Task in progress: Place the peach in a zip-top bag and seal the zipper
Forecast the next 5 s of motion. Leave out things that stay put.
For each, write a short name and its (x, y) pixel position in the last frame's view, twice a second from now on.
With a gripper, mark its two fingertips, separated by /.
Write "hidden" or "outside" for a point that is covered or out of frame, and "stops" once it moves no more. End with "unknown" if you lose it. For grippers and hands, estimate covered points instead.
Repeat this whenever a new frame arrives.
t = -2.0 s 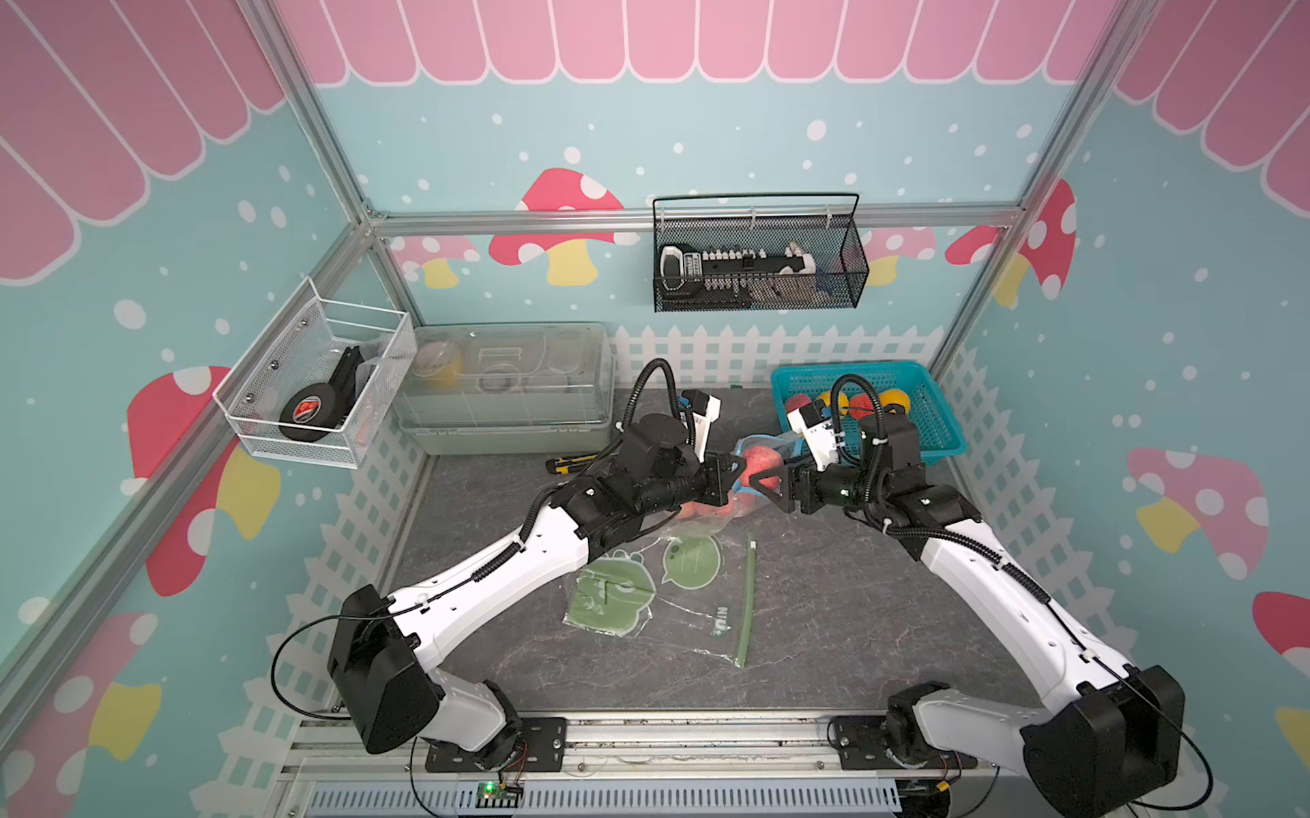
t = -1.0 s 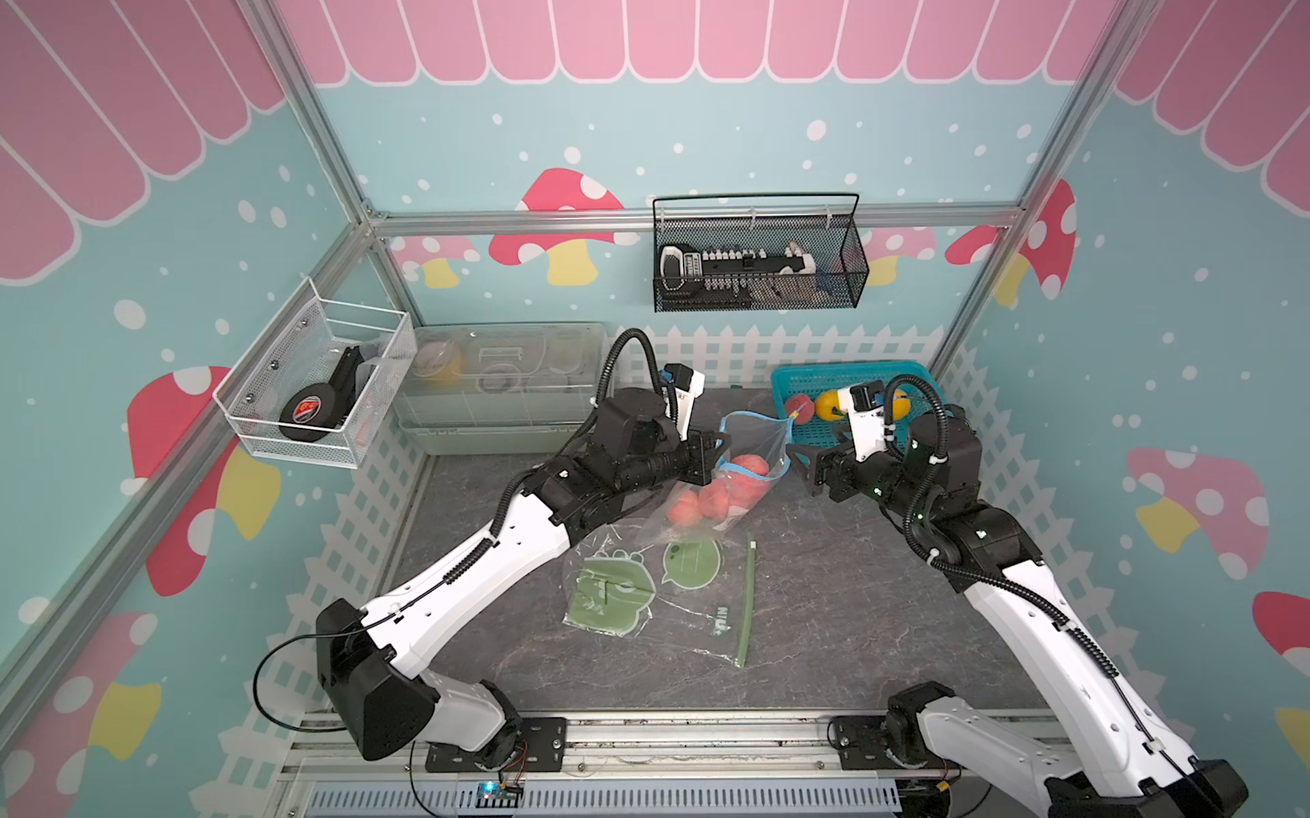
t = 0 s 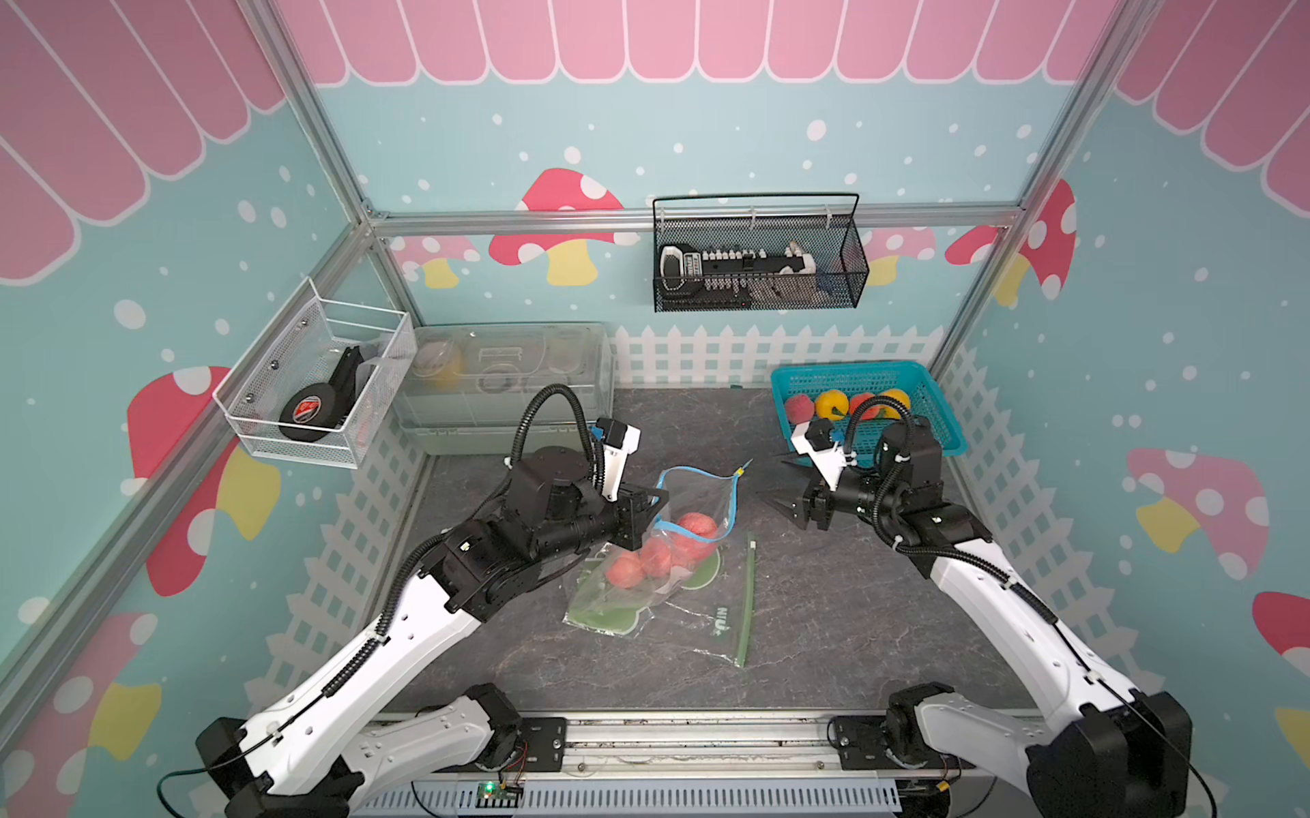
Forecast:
robot's left gripper: (666, 496)/(667, 497) (643, 506)/(644, 506) (639, 510)/(641, 510) (637, 509)/(639, 510) (635, 508)/(637, 508) (619, 496)/(636, 499) (643, 428)/(670, 440) (702, 442)/(725, 468) (729, 459)/(746, 484) (736, 468)/(744, 480) (741, 472)/(743, 475)
robot's right gripper: (758, 493)/(773, 462) (740, 489)/(745, 461) (721, 482)/(721, 457) (720, 487)/(719, 478) (720, 485)/(719, 480) (730, 481)/(731, 480) (749, 478)/(750, 477) stops

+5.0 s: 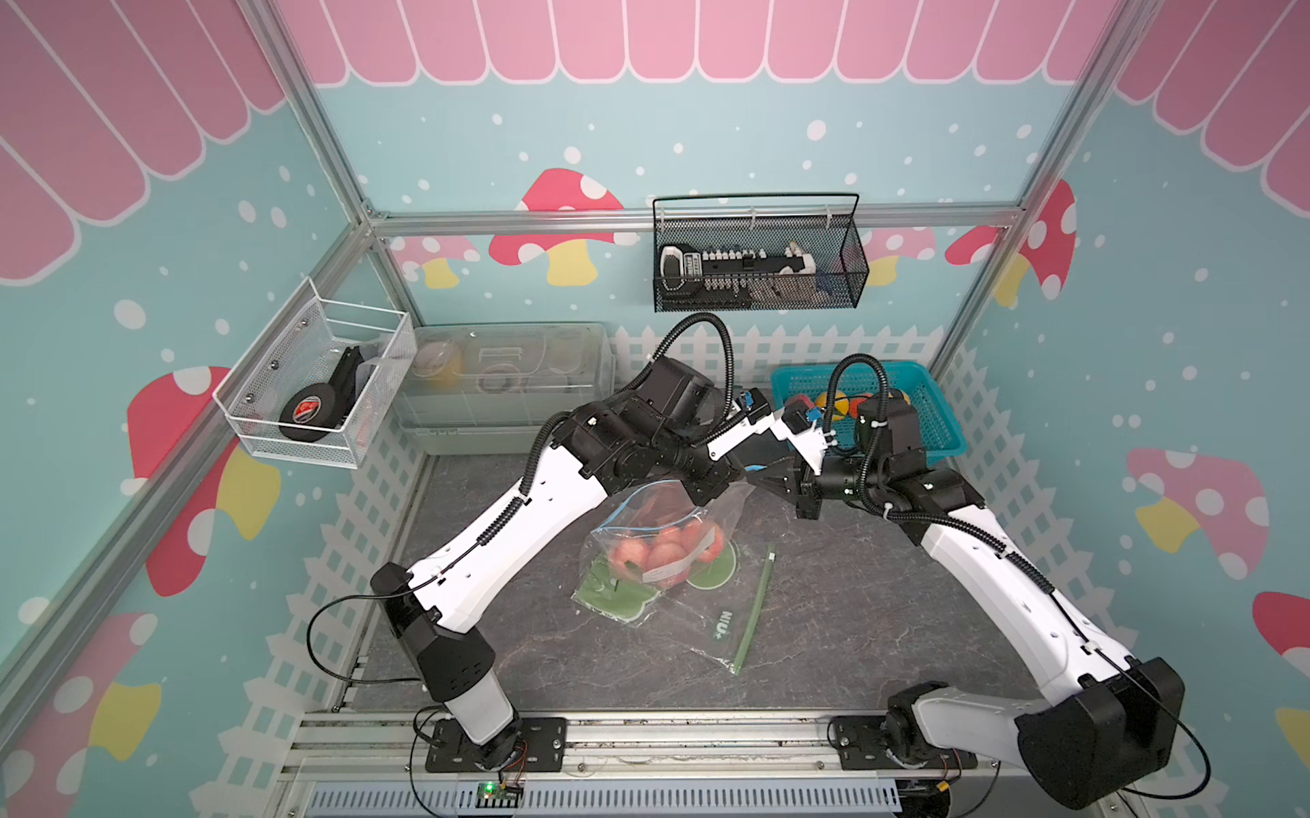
pink peach: (696, 536) (696, 534) (708, 529) (716, 527) (729, 524) (750, 523) (763, 521) stops
clear bag with blue zipper: (667, 526) (667, 524) (676, 520) (687, 514) (703, 508) (725, 503) (734, 500) (739, 499) (738, 500) (735, 501) (730, 508)
robot's left gripper: (740, 472)/(743, 475) (737, 469)/(739, 472) (728, 465)/(730, 468) (713, 465)/(715, 467) (706, 464)/(708, 467) (701, 463)/(703, 466) (697, 465)/(699, 467) (687, 469)/(689, 471) (676, 473)/(678, 475) (669, 469)/(680, 482) (706, 432)/(732, 465)
robot's right gripper: (748, 478)/(748, 477) (749, 475)/(749, 474) (754, 464)/(755, 463) (767, 455)/(768, 454) (784, 449)/(785, 449) (805, 444)/(806, 443) (819, 442)/(820, 441) (823, 441)/(824, 440) (823, 441)/(824, 440) (814, 441)/(816, 441) (798, 448)/(799, 447)

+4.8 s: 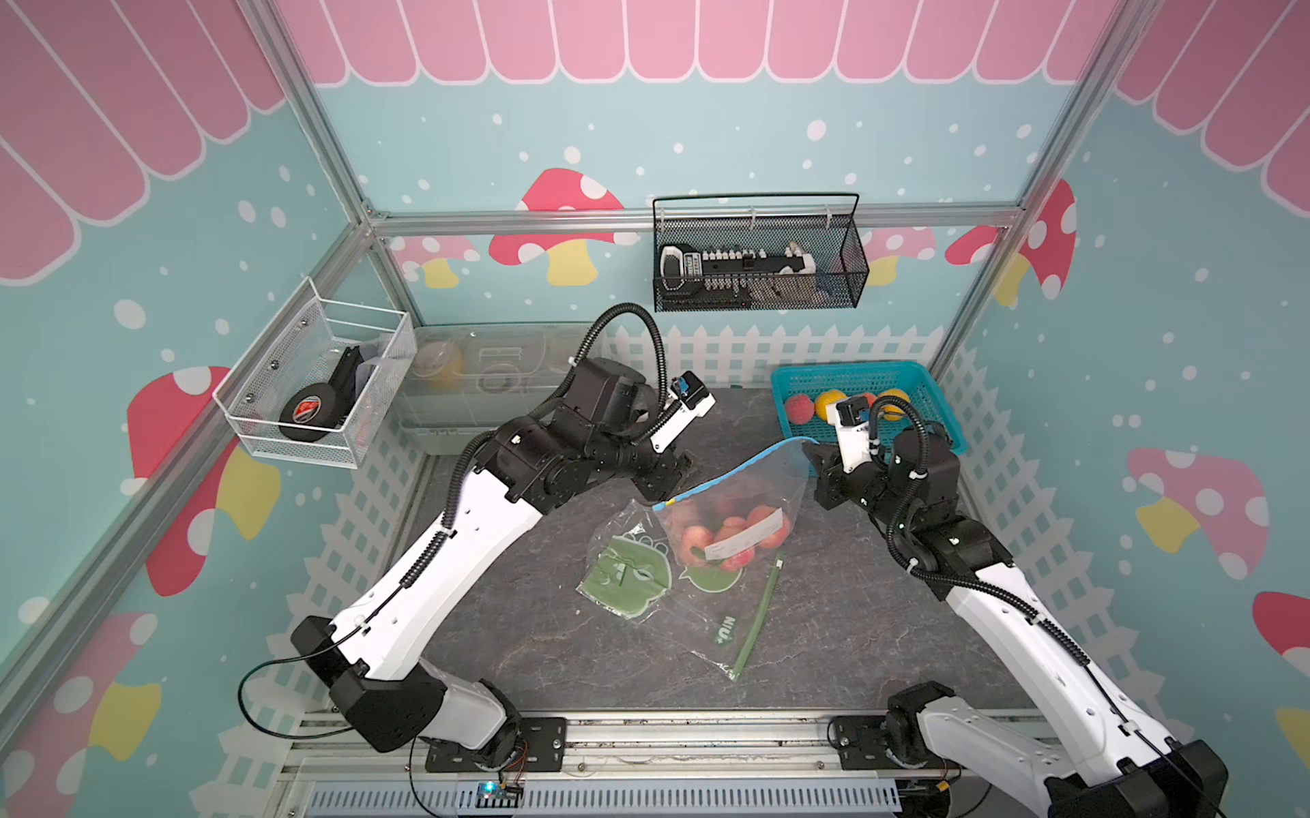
pink peach: (763, 521) (762, 521) (760, 523) (768, 511) (744, 468) (727, 427) (741, 425) stops
clear bag with blue zipper: (731, 507) (729, 509) (727, 511) (729, 495) (718, 456) (720, 421) (731, 419) (717, 423) (706, 429) (703, 434) (697, 437)
robot's left gripper: (681, 443)/(705, 471) (730, 439)/(754, 472) (748, 457)/(758, 470) (756, 456)/(757, 457) (732, 396)/(734, 396) (742, 363)/(744, 363) (738, 358)/(740, 358) (664, 396)/(666, 396) (658, 374)/(660, 375) (653, 393)/(654, 394) (647, 392)/(658, 399)
robot's right gripper: (803, 446)/(805, 445) (797, 447)/(798, 447) (795, 450)/(796, 449) (789, 453)/(821, 435) (812, 455)/(855, 439) (814, 459)/(857, 443) (816, 462)/(860, 446) (806, 467)/(847, 451) (799, 475)/(839, 458) stops

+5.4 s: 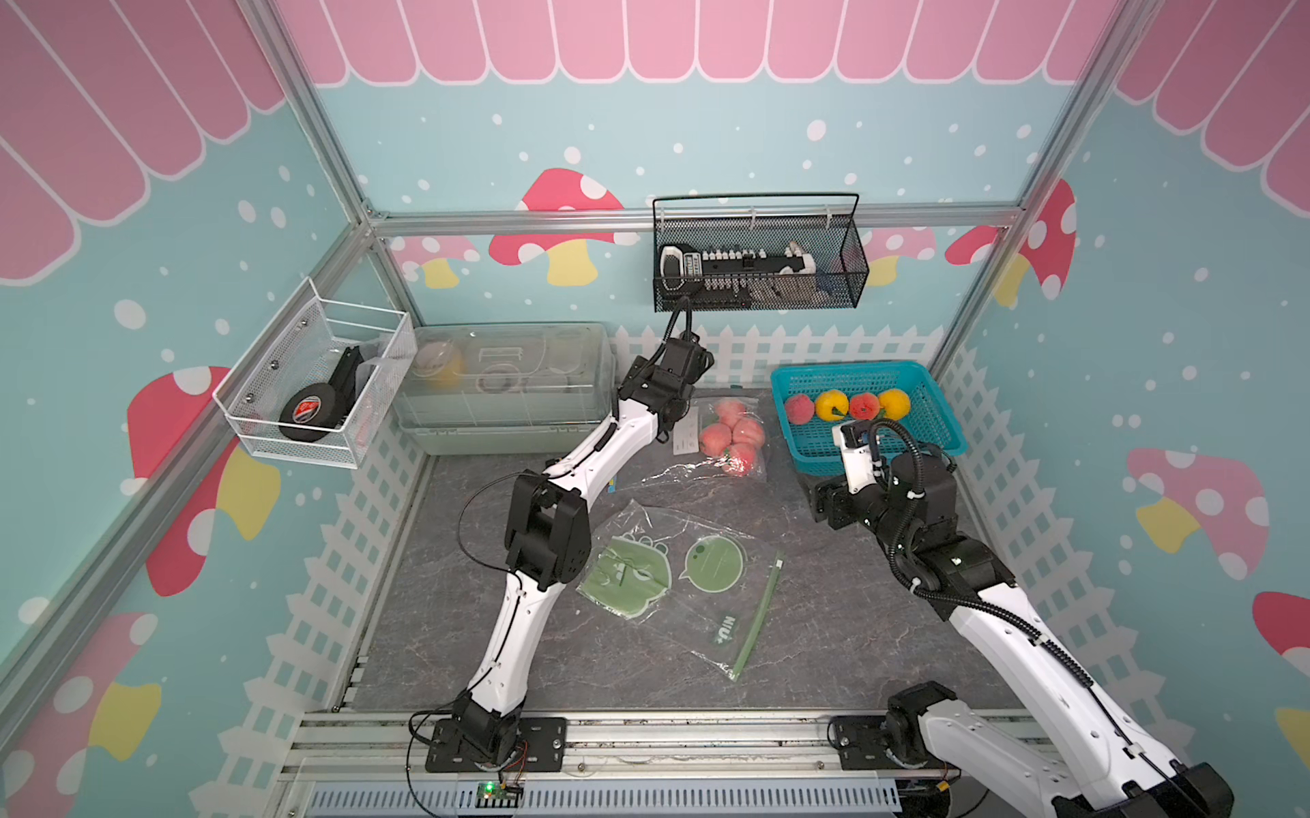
green-printed zip-top bag: (682, 589) (682, 589) (682, 589) (682, 589) (682, 589) (682, 589) (681, 589) (680, 589) (680, 575) (681, 557) (671, 546)
robot's left gripper: (637, 369)/(671, 388) (624, 387)/(672, 400) (611, 468)/(657, 473) (624, 528)/(657, 530) (645, 560)/(659, 559) (647, 572)/(657, 571) (645, 575)/(654, 574) (646, 578)/(656, 577) (653, 577)/(663, 576) (677, 544)/(705, 551) (699, 548)/(732, 569)
robot's right gripper: (799, 475)/(839, 459) (807, 475)/(851, 464) (803, 502)/(844, 495) (786, 546)/(820, 544) (771, 585)/(792, 588) (762, 584)/(778, 588) (757, 585)/(771, 589) (752, 583)/(763, 587) (746, 570)/(750, 572) (750, 541)/(751, 541) (724, 524)/(725, 524)

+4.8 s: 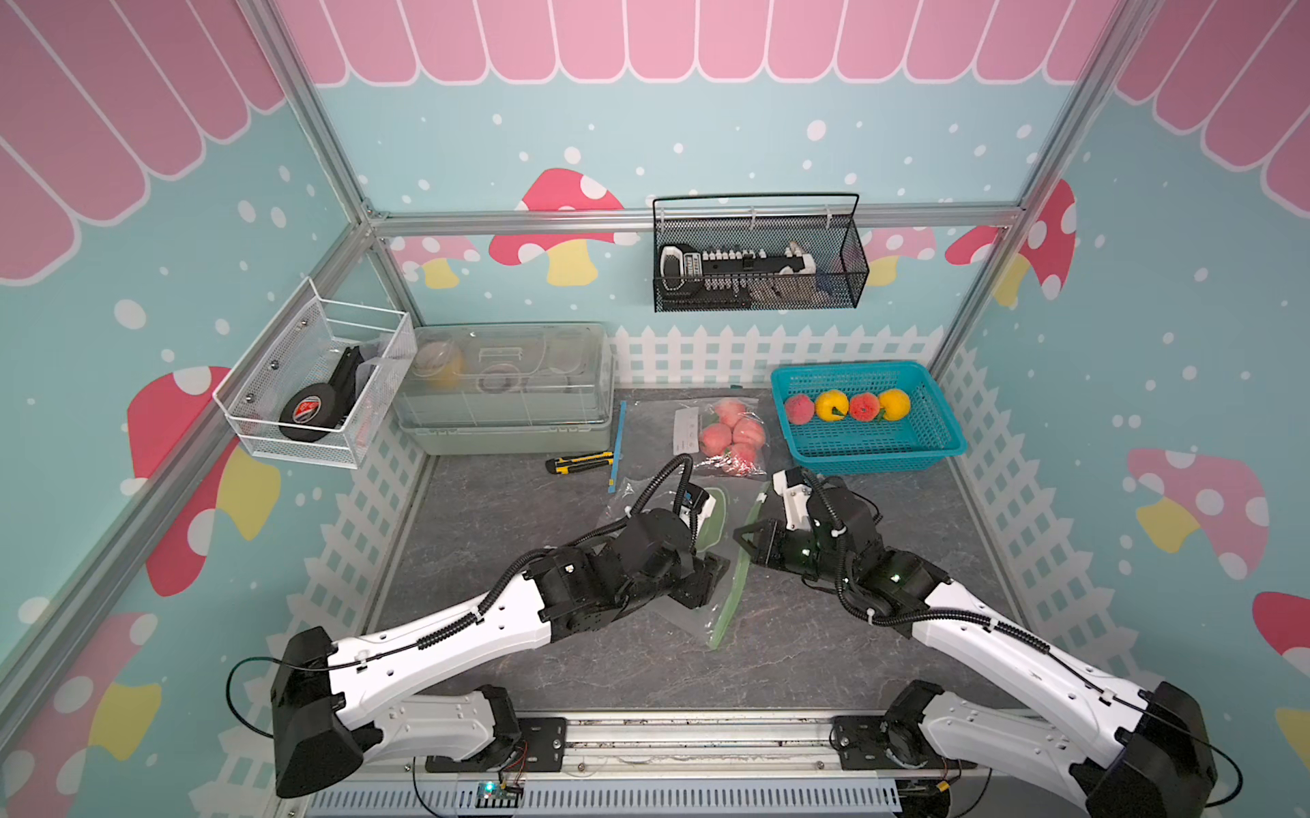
green-printed zip-top bag: (675, 550) (667, 540) (666, 533) (663, 531) (662, 529) (659, 527) (655, 526) (661, 521) (653, 521) (662, 521) (672, 521)
robot's left gripper: (696, 548)/(728, 565) (690, 541)/(724, 562) (694, 548)/(724, 567) (704, 553)/(707, 556) (696, 543)/(698, 543) (701, 542)/(703, 543) (689, 513)/(691, 513) (666, 507)/(668, 507) (682, 507)/(684, 507) (665, 501)/(667, 501) (667, 505)/(669, 505)
robot's right gripper: (735, 533)/(736, 533) (720, 521)/(722, 521) (721, 517)/(722, 517) (720, 519)/(721, 519) (716, 510)/(736, 511) (707, 528)/(726, 527) (704, 511)/(725, 510) (733, 506)/(756, 502) (699, 515)/(722, 509) (734, 504)/(757, 497) (732, 498)/(763, 488)

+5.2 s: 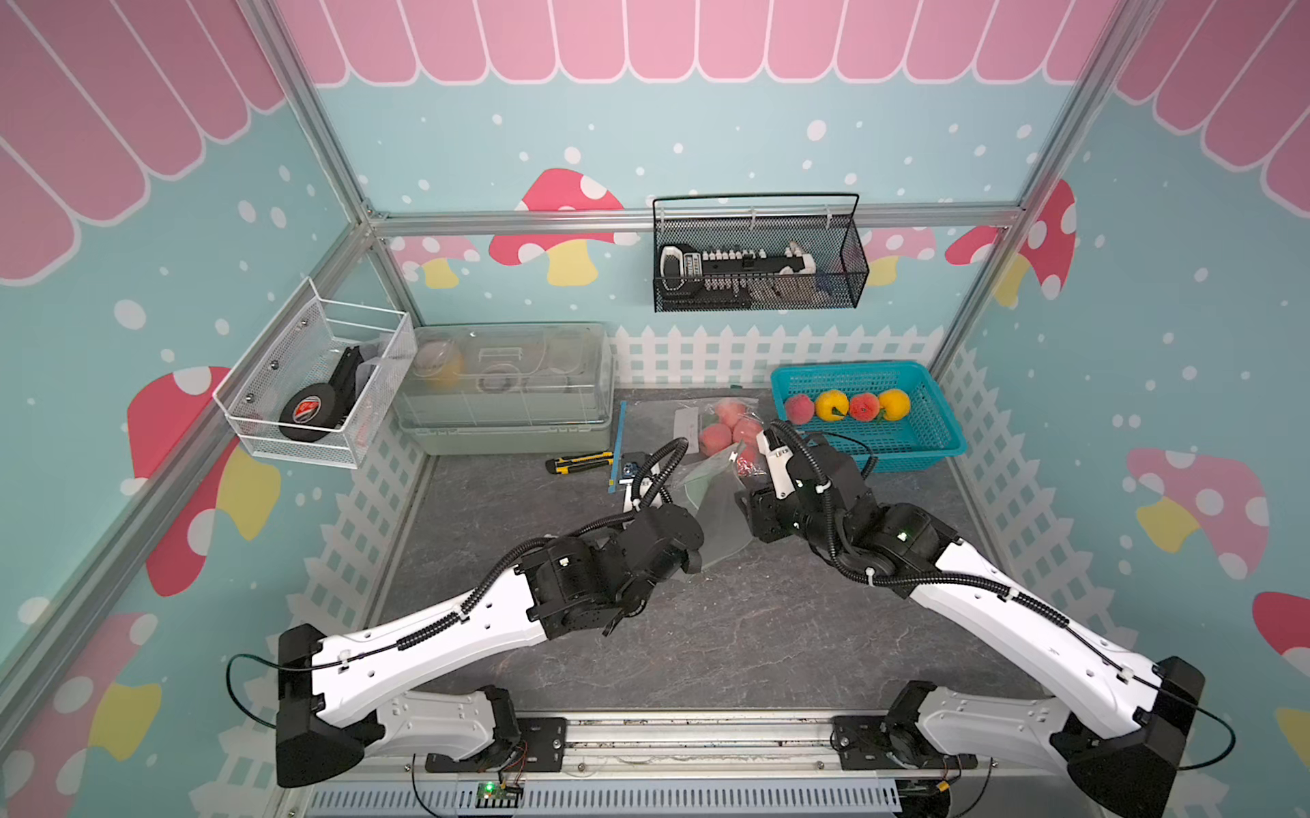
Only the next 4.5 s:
green-printed zip-top bag: (675, 521) (680, 511) (667, 505) (663, 509) (659, 513) stops
robot's right gripper: (737, 496)/(766, 487) (762, 470)/(789, 462) (742, 484)/(761, 469) (783, 441)/(813, 436) (832, 424)/(861, 428) (829, 407)/(858, 417) (826, 388)/(853, 400) (819, 394)/(845, 407) (819, 402)/(841, 414) (841, 386)/(865, 397)

